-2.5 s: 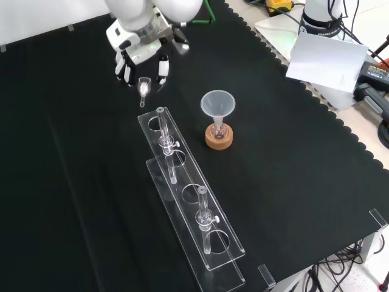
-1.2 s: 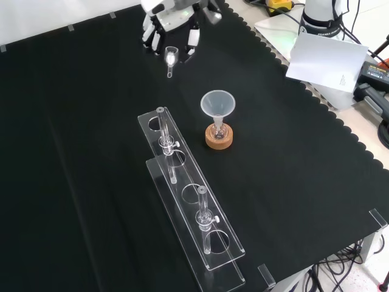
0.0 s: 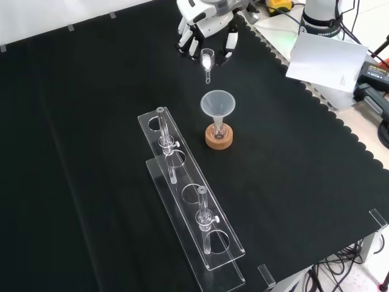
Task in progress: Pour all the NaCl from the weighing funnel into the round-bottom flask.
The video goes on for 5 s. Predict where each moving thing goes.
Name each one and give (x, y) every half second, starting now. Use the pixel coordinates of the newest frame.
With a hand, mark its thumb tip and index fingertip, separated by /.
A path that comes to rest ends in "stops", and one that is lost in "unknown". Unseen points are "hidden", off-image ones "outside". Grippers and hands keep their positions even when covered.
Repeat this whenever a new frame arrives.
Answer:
glass weighing funnel: (207, 63) (212, 68) (213, 70) (213, 70) (214, 70) (215, 70) (216, 70) (216, 72) (217, 74) stops
five-fingered robot hand: (221, 64)/(198, 61) (226, 68)/(203, 66) (227, 69)/(204, 68) (227, 69)/(204, 69) (228, 69)/(205, 69) (229, 68)/(205, 69) (230, 68)/(206, 69) (230, 69)/(207, 71) (231, 71)/(207, 73) stops

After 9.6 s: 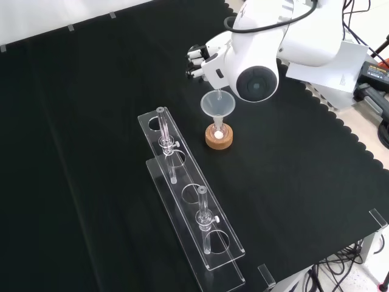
glass weighing funnel: (218, 82) (218, 83) (218, 83) (218, 84) (218, 84) (218, 84) (218, 82) (216, 78) (216, 75) (215, 71) (213, 67)
five-fingered robot hand: (231, 75)/(208, 79) (231, 75)/(207, 79) (230, 75)/(207, 79) (231, 76)/(208, 80) (231, 76)/(208, 80) (231, 75)/(208, 80) (230, 74)/(207, 78) (229, 71)/(205, 74) (229, 70)/(205, 73) (229, 68)/(205, 69) (228, 65)/(203, 65)

